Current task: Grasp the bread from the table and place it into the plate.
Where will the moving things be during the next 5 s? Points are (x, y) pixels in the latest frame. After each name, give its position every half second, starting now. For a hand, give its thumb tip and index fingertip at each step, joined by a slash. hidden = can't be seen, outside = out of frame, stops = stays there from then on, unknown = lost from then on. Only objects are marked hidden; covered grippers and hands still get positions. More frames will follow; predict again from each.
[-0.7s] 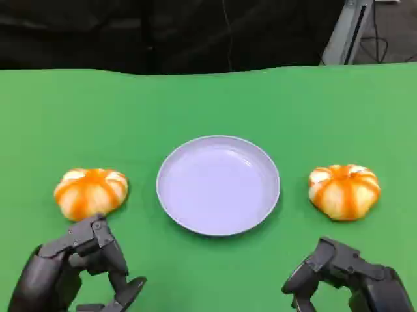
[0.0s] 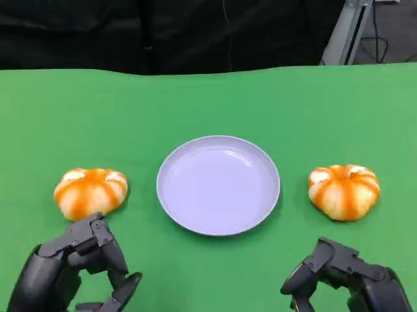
orange striped bread bun: (91, 194) (91, 194) (91, 194) (91, 194) (95, 194) (115, 168) (169, 161) (207, 180) (216, 197) stops
left robot hand: (140, 274)/(123, 289) (142, 261)/(144, 210) (133, 239)/(129, 182) (120, 214)/(104, 168) (114, 210)/(110, 174) (124, 185)/(131, 150) (175, 179)/(187, 144) (212, 197)/(228, 151) (222, 208)/(239, 144) (204, 203)/(220, 145) (173, 210)/(186, 175)

